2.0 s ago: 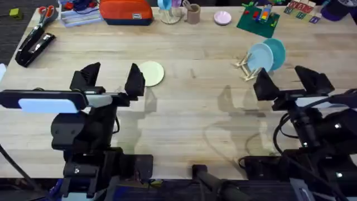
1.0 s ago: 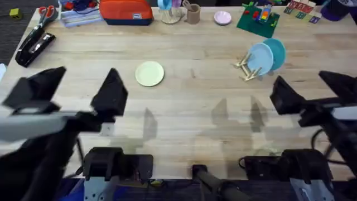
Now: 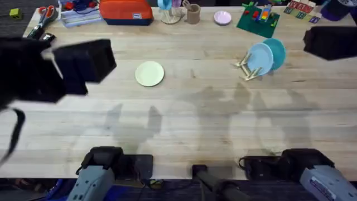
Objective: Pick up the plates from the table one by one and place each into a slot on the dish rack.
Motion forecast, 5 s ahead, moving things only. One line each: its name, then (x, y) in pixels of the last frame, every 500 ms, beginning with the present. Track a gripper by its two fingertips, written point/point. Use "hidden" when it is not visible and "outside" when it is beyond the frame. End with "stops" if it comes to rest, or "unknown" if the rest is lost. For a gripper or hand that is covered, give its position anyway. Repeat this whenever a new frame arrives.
left gripper: (49, 47)/(113, 54) (70, 29)/(122, 23) (76, 38)/(127, 30) (100, 36)/(105, 32) (104, 37)/(108, 35) (111, 43)/(114, 41) (122, 53)/(125, 52) (131, 64)/(134, 63) (136, 67)/(138, 66) (139, 69)/(141, 68) (141, 70)/(143, 69)
right gripper: (305, 40)/(356, 38) (298, 31)/(341, 28) (292, 34)/(336, 31) (289, 36)/(334, 32) (289, 36)/(334, 32) (289, 36)/(334, 32) (289, 36)/(334, 32) (289, 36)/(334, 32) (288, 35)/(331, 32) (286, 35)/(329, 32) (276, 35)/(315, 34)

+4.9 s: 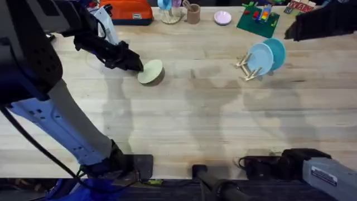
cream plate: (150, 71) (150, 71) (150, 71) (150, 71) (150, 71) (150, 71) (150, 71) (150, 71) (155, 71) (160, 71) (166, 70)
left gripper: (141, 70)/(143, 69) (141, 70)/(143, 69) (141, 70)/(143, 69) (142, 70)/(143, 69) (142, 70)/(143, 69) (142, 70)/(143, 69) (142, 70)/(143, 69) (142, 70)/(143, 69) (137, 66)/(138, 65) (132, 62)/(133, 60) (127, 58)/(128, 56)
right gripper: (285, 35)/(326, 32) (239, 35)/(269, 39) (195, 45)/(220, 49) (169, 57)/(194, 63) (154, 60)/(179, 70) (147, 62)/(170, 75) (147, 66)/(164, 76) (153, 69)/(161, 73) (159, 69)/(164, 72) (164, 68)/(168, 70) (169, 68)/(172, 69)

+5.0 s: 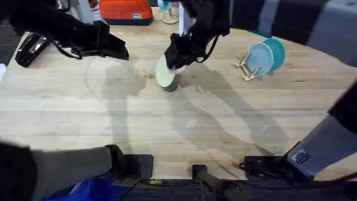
cream plate: (166, 70) (196, 52) (241, 40) (279, 40) (302, 46) (305, 39) (286, 43) (270, 46) (265, 46) (263, 48) (261, 51)
left gripper: (127, 58)/(128, 56) (120, 56)/(122, 55) (117, 61)/(120, 59) (95, 64)/(134, 62) stops
right gripper: (169, 68)/(172, 69) (195, 47)/(199, 49) (240, 39)/(244, 41) (279, 40)/(283, 42) (305, 43)/(308, 45) (311, 35)/(313, 37) (290, 37)/(292, 39) (272, 39)/(274, 41) (266, 39)/(268, 41) (263, 41)/(266, 43) (261, 43)/(264, 45)

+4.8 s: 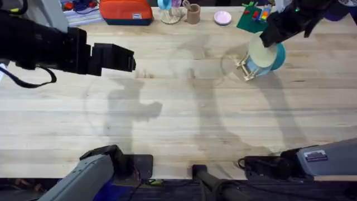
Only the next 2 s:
cream plate: (262, 50) (259, 54) (257, 57) (256, 59) (255, 61)
right gripper: (262, 42)/(265, 44) (259, 45)/(261, 47) stops

